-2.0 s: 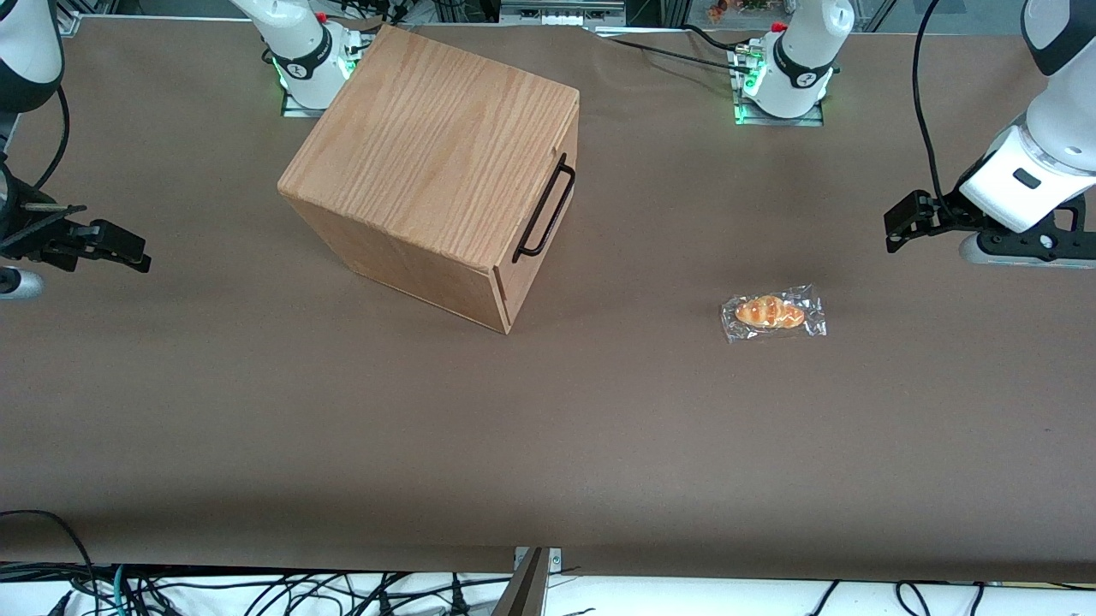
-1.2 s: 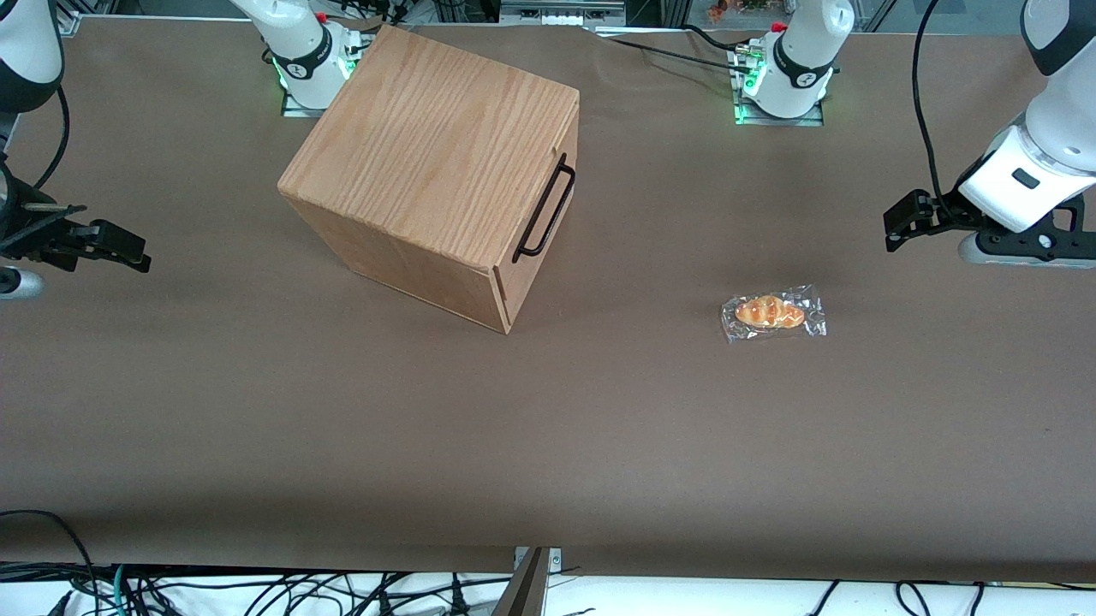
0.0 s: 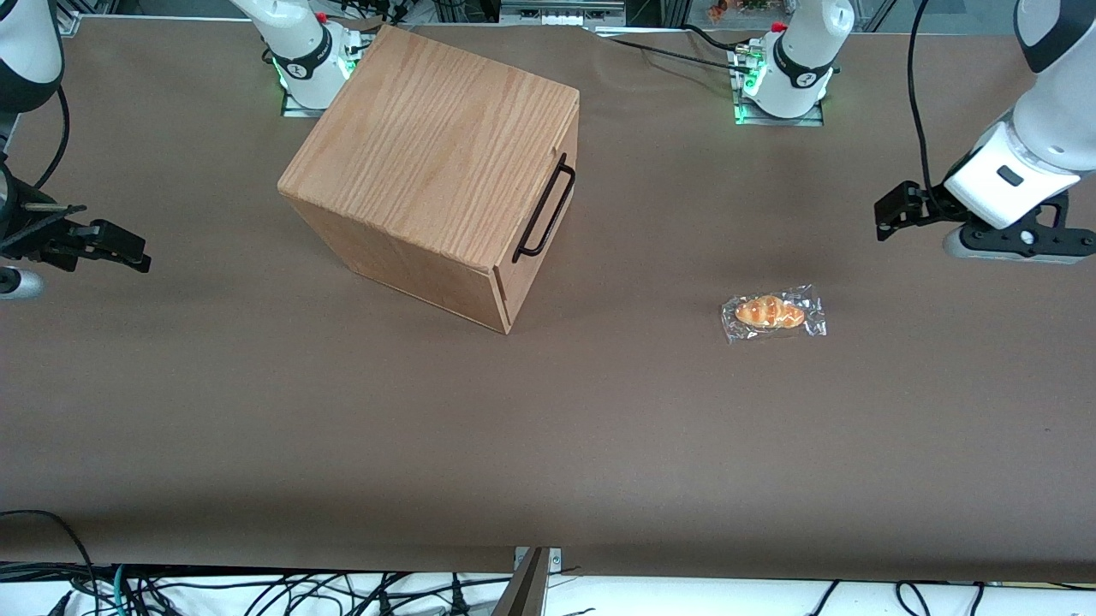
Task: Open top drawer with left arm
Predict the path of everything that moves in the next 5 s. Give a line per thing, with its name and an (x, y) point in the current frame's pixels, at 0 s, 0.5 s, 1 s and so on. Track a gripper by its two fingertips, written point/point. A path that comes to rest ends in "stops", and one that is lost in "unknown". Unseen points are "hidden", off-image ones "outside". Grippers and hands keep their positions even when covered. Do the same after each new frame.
wooden top drawer with black handle: (468, 180) (468, 180) (468, 180) (468, 180) (468, 180) (468, 180) (469, 180) (483, 185) (498, 191) (513, 197) (530, 204)
gripper: (883, 232)/(955, 236) (760, 215)/(827, 221) (610, 203)/(668, 214) (554, 197)/(607, 215) (551, 204)/(601, 223) (552, 209)/(600, 228) (557, 213)/(605, 234) (564, 217)/(611, 237) (583, 224)/(630, 245) (603, 232)/(651, 256) (623, 240)/(670, 265)

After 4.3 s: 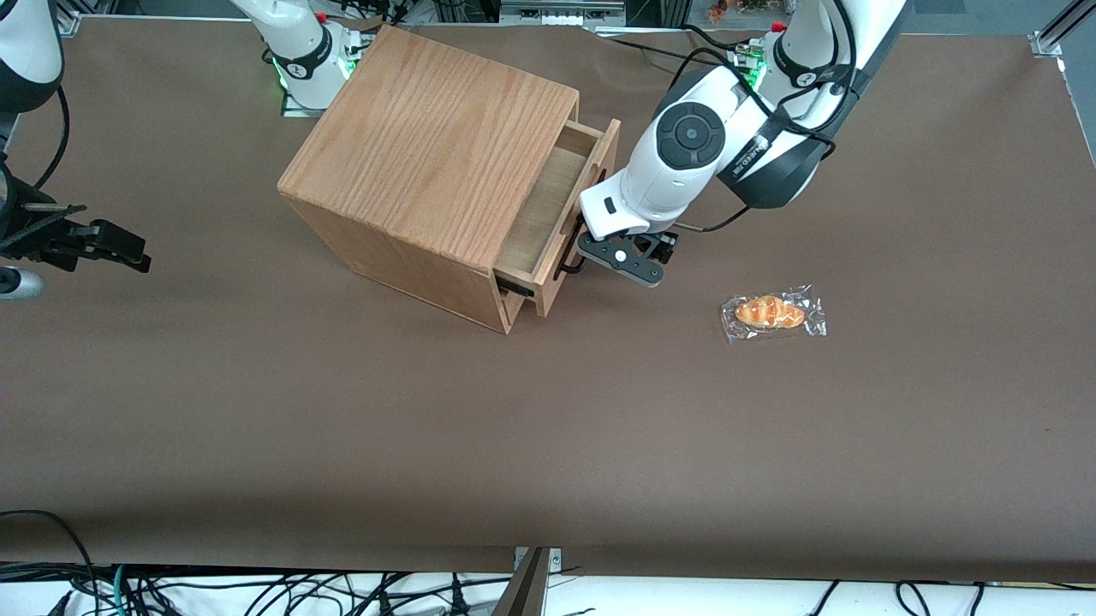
wooden top drawer with black handle: (507, 195) (524, 201) (542, 208) (559, 214) (566, 217) (574, 221) (586, 225) (596, 229) stops
gripper: (597, 230)/(644, 252) (614, 236)/(660, 261) (631, 243)/(676, 269) (646, 248)/(692, 272) (654, 251)/(700, 275) (660, 254)/(706, 278) (674, 258)/(721, 281) (684, 260)/(732, 282) (684, 260)/(732, 282) (681, 249)/(729, 272) (728, 218)/(786, 241)

